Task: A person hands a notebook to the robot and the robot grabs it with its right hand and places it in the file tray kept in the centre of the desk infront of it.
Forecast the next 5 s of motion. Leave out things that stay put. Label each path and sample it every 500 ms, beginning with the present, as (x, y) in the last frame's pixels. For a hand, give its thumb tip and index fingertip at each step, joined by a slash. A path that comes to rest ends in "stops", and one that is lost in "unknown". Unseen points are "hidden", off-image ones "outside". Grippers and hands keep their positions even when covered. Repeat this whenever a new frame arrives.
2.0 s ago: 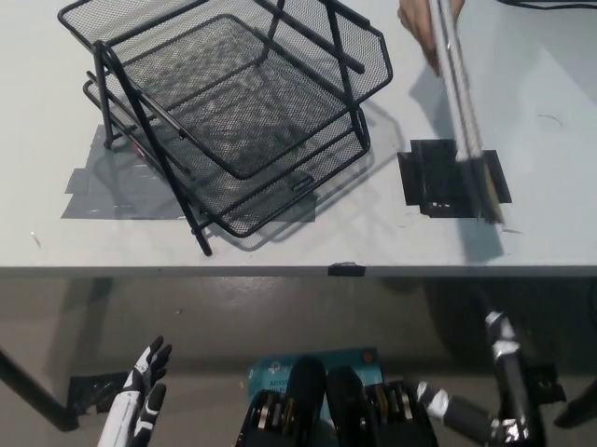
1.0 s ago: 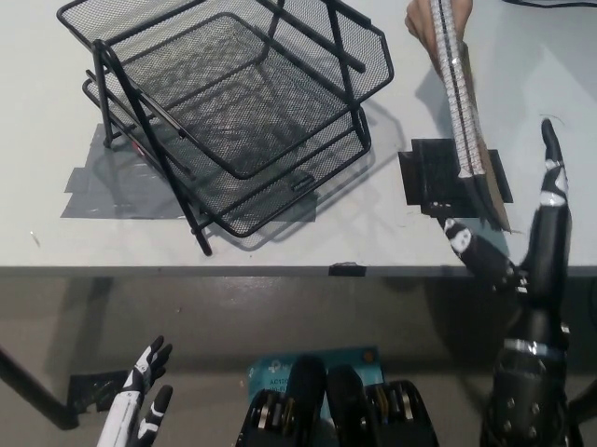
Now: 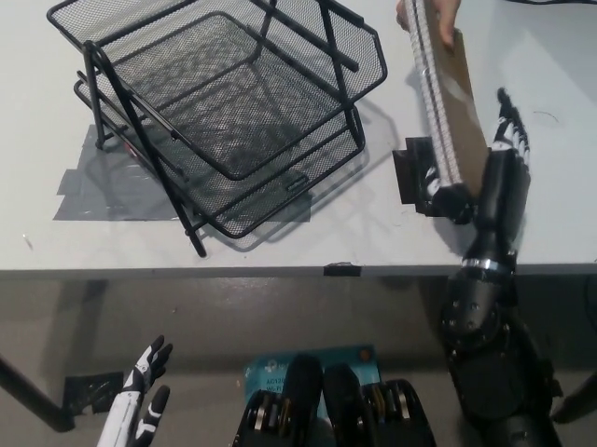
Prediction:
brown spiral notebook: (453, 102) (464, 70) (516, 56) (566, 25) (449, 45) (353, 72) (311, 86) (291, 70) (264, 55) (257, 59) (243, 48)
left robot hand: (165, 386)/(161, 336) (168, 386)/(162, 334) (164, 387)/(162, 336) (162, 404)/(161, 353) (163, 414)/(160, 363) (163, 413)/(161, 362) (163, 412)/(161, 362) (164, 413)/(164, 363) stops
right robot hand: (429, 170)/(502, 88) (458, 112)/(504, 104) (496, 74)/(548, 79) (547, 32)/(583, 29) (476, 139)/(485, 65) (396, 133)/(391, 88) (361, 133)/(350, 104) (337, 110)/(304, 55) (304, 92)/(270, 35) (297, 98)/(293, 79) (277, 88)/(257, 47)
human hand: (449, 47)/(424, 61) (459, 26)/(438, 37) outside outside outside outside outside outside outside outside outside

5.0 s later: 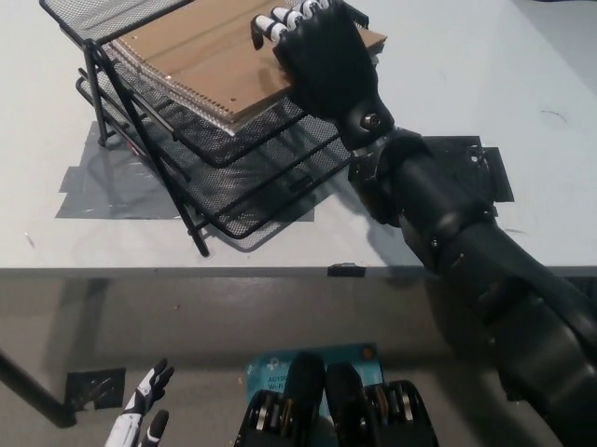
brown spiral notebook: (243, 48) (229, 20) (231, 42) (256, 44) (274, 43) (286, 52) (298, 79) (305, 106) (307, 114) stops
left robot hand: (165, 411)/(165, 359) (167, 408)/(167, 356) (168, 406)/(168, 354) (169, 402)/(169, 351) (170, 393)/(170, 343) (173, 383)/(171, 333) (177, 373)/(173, 322) (180, 364)/(174, 311) (182, 354)/(175, 301) (183, 346)/(176, 291) (182, 346)/(176, 293)
right robot hand: (277, 88)/(257, 47) (261, 58)/(265, 32) (261, 87)/(263, 17) (289, 94)/(293, 10) (320, 93)/(326, 3) (352, 92)/(354, 0) (387, 104)/(364, 21) (399, 152)/(345, 71) (378, 165)/(308, 72) (355, 137)/(278, 38) (439, 83)/(502, 6)

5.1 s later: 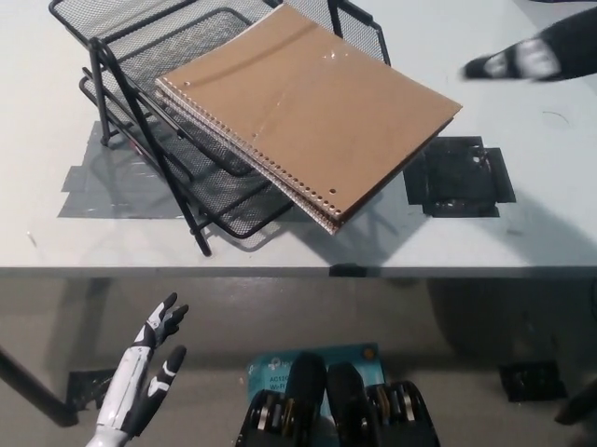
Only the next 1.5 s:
left robot hand: (182, 346)/(175, 293) (176, 349)/(174, 297) (169, 362)/(172, 312) (168, 363)/(171, 312)
right robot hand: (462, 71)/(560, 0) outside (463, 401)/(508, 277) (420, 408)/(466, 321)

